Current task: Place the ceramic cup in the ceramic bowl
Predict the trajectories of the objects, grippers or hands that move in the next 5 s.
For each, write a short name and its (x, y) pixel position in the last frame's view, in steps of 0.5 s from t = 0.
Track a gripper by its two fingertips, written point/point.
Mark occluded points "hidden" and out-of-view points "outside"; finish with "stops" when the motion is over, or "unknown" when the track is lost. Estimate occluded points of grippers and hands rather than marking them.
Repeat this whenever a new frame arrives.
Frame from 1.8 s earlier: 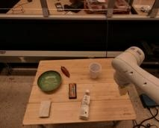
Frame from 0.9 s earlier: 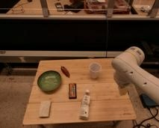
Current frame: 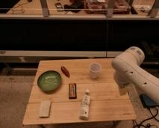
translucent white cup: (95, 70) (95, 70) (95, 70) (95, 70) (95, 70) (95, 70) (95, 70) (95, 71) (94, 71) (92, 72) (90, 73)
robot's right gripper: (123, 94)/(115, 78) (122, 94)/(115, 78) (112, 83)/(108, 68) (111, 82)/(107, 66) (109, 79)/(106, 64) (106, 75)/(104, 61) (99, 78)/(97, 65) (97, 77)/(94, 64) (95, 78)/(92, 66) (97, 79)/(93, 69) (91, 79)/(90, 76)

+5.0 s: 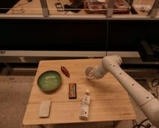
translucent white cup: (90, 73) (80, 60) (65, 56) (54, 65) (54, 67) (52, 68) (49, 67) (45, 68) (43, 72) (47, 74) (49, 76)
robot's right gripper: (91, 79)/(90, 76) (85, 67)/(85, 66) (71, 61)/(70, 60) (61, 69)/(61, 68) (60, 72)/(59, 71) (60, 72)/(60, 71) (58, 69)/(58, 68) (52, 70)/(51, 69) (49, 73)/(48, 73) (53, 75)/(51, 74) (60, 78)/(49, 75)

